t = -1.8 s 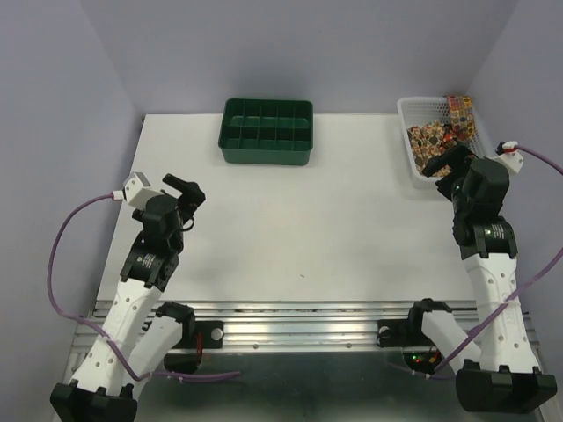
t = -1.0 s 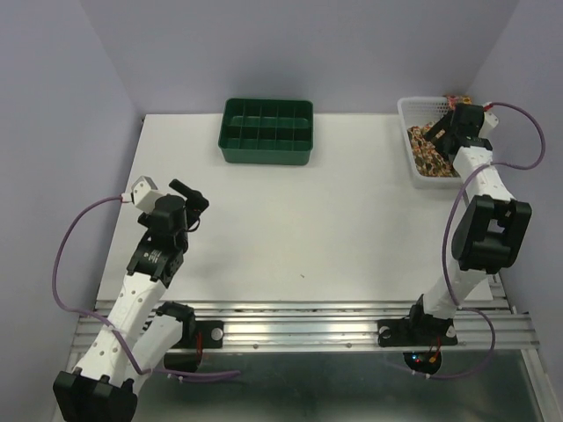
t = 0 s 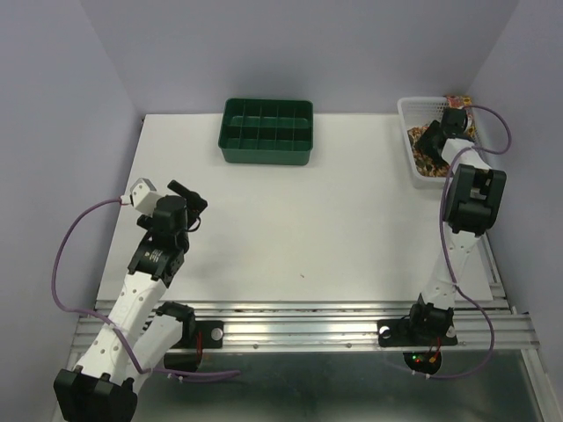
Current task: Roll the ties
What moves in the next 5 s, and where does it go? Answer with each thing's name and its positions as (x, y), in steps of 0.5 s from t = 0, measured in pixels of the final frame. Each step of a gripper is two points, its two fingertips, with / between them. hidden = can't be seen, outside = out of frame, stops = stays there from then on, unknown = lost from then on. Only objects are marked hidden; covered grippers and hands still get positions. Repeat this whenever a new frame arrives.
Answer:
tan and green patterned tie: (431, 149) (443, 127) (437, 111) (328, 199) (296, 226) (295, 227) (295, 227) (295, 227) (300, 208) (307, 184) (314, 166)
robot's left gripper: (175, 215)/(195, 194) (175, 215)/(196, 193) (176, 213)/(196, 192) (196, 214)/(217, 198) (227, 228)/(248, 218) (258, 193)/(283, 187) (264, 206)/(289, 203) (286, 202)/(286, 202) (289, 155)/(289, 155) (290, 131)/(290, 131) (296, 105)/(296, 105)
robot's right gripper: (420, 149)/(434, 159) (434, 145)/(436, 146) (451, 99)/(453, 100) (334, 184)/(357, 186) (343, 201)/(367, 207) (327, 216)/(352, 220) (335, 207)/(361, 212) (338, 206)/(363, 211) (328, 210)/(351, 212) (344, 199)/(364, 199) (328, 226)/(343, 212)

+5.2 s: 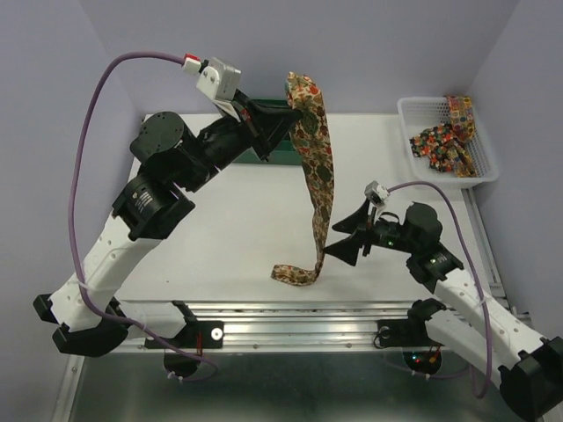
tan and green patterned tie: (318, 168) (304, 162) (291, 150) (271, 166) (273, 229) (273, 229) (270, 233) (267, 237) (264, 239) stops
robot's left gripper: (298, 109)/(298, 109) (276, 103)/(276, 103) (251, 102)/(251, 102) (236, 111)/(236, 111) (156, 191)/(178, 172) (215, 182)/(238, 169) (259, 194)/(284, 187) (213, 226)/(236, 212) (167, 237)/(183, 212) (177, 231)/(194, 209) (184, 227)/(193, 217)
robot's right gripper: (323, 250)/(330, 230) (298, 239)/(312, 224) (329, 205)/(329, 205) (361, 161)/(361, 161) (292, 262)/(311, 238) (314, 210)/(344, 205) (319, 224)/(345, 229) (326, 223)/(351, 232) (340, 226)/(365, 237) (344, 225)/(369, 238) (347, 226)/(372, 238)

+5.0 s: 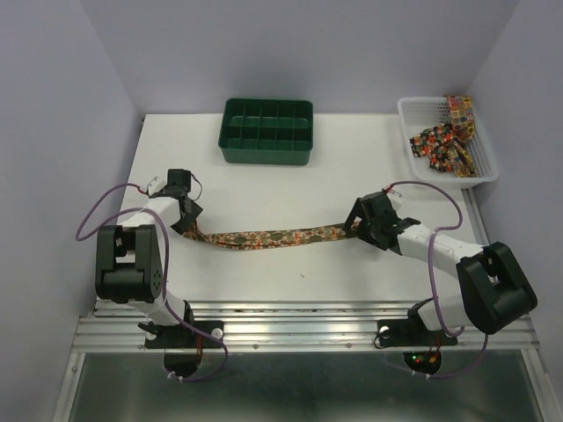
tan and green patterned tie: (261, 239) (258, 235) (252, 236) (247, 238) (251, 235) (262, 227) (248, 217) (235, 204) (231, 199) (233, 202) (234, 205)
green compartment tray: (267, 131) (267, 131) (267, 131) (267, 131) (267, 131) (267, 131) (267, 131) (275, 127) (280, 127) stops
robot's left gripper: (184, 227)/(193, 217) (194, 198)/(194, 198) (180, 219)/(181, 217) (153, 241)/(159, 213) (181, 245)/(193, 221) (188, 214)/(201, 192) (203, 177)/(218, 159) (207, 158)/(224, 145) (207, 149)/(226, 136) (183, 138)/(207, 122) (209, 226)/(232, 211)
robot's right gripper: (347, 226)/(372, 238) (349, 222)/(373, 236) (347, 223)/(371, 235) (348, 220)/(373, 232) (322, 211)/(347, 215) (311, 217)/(335, 220) (279, 260)/(303, 256) (252, 285)/(274, 275) (253, 278)/(276, 266) (264, 293)/(282, 270) (275, 304)/(291, 289)

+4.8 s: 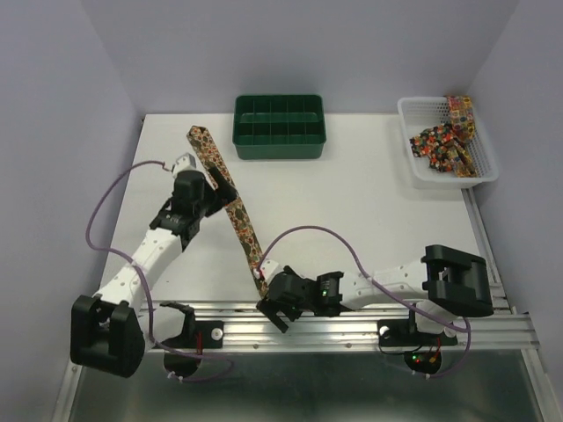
tan and green patterned tie: (234, 206) (233, 205) (233, 203) (232, 202) (238, 209) (236, 205) (234, 199) (236, 194) (239, 198) stops
robot's left gripper: (208, 202)/(232, 188) (218, 222)/(239, 208) (229, 229)/(251, 216) (229, 229)/(251, 215) (229, 221)/(251, 207) (236, 223)/(259, 211) (256, 237)/(278, 227) (267, 234)/(288, 225) (261, 224)/(283, 214) (261, 222)/(284, 214) (244, 215)/(267, 205)
robot's right gripper: (272, 317)/(290, 294) (274, 299)/(287, 289) (269, 301)/(281, 290) (274, 293)/(274, 293) (280, 308)/(280, 308) (283, 299)/(283, 299) (276, 285)/(276, 285) (275, 271)/(275, 271) (288, 280)/(289, 280) (300, 282)/(314, 277) (293, 273)/(296, 272)

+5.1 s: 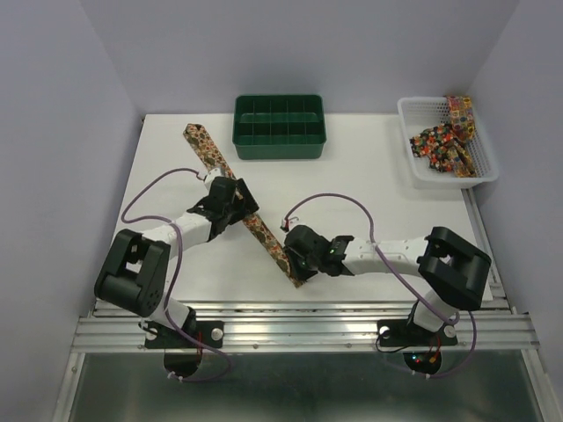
robot's left gripper: (233, 216)/(256, 204) (234, 195)/(256, 183) (227, 179)/(249, 169) (217, 190)/(240, 177) (192, 214)/(214, 196) (192, 224)/(214, 206) (192, 223)/(214, 205) (192, 223)/(214, 205) (195, 220)/(217, 202) (205, 222)/(226, 206) (207, 218)/(229, 203)
robot's right gripper: (292, 274)/(295, 272) (276, 291)/(278, 290) (244, 291)/(247, 290) (239, 265)/(238, 230) (276, 297)/(257, 271) (277, 305)/(258, 284) (275, 311)/(259, 295) (257, 303)/(256, 301) (247, 296)/(247, 296) (228, 291)/(228, 291) (228, 290)/(228, 290)

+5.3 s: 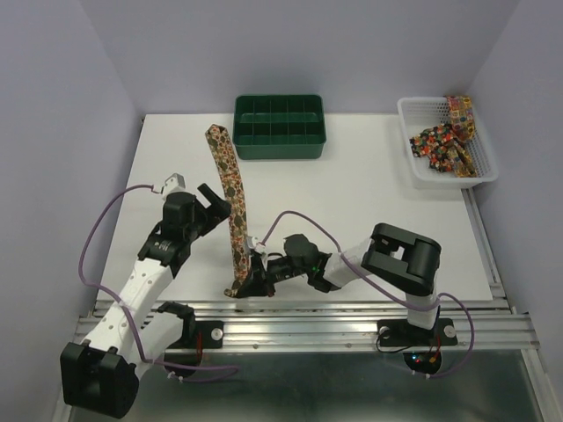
robot's left gripper: (207, 220)/(229, 204) (212, 229)/(232, 215) (221, 231)/(241, 218) (238, 244)/(256, 234) (239, 263)/(257, 250) (245, 261)/(245, 261) (252, 278)/(252, 278) (251, 287)/(251, 287) (250, 281)/(250, 281) (244, 264)/(244, 264) (246, 264)/(248, 263)
robot's right gripper: (236, 297)/(236, 297) (236, 286)/(236, 286) (235, 286)/(235, 286) (243, 297)/(243, 297) (248, 300)/(248, 300) (247, 297)/(247, 297) (246, 296)/(246, 296) (250, 296)/(250, 296) (250, 286)/(250, 286) (252, 285)/(252, 285) (252, 279)/(252, 279)

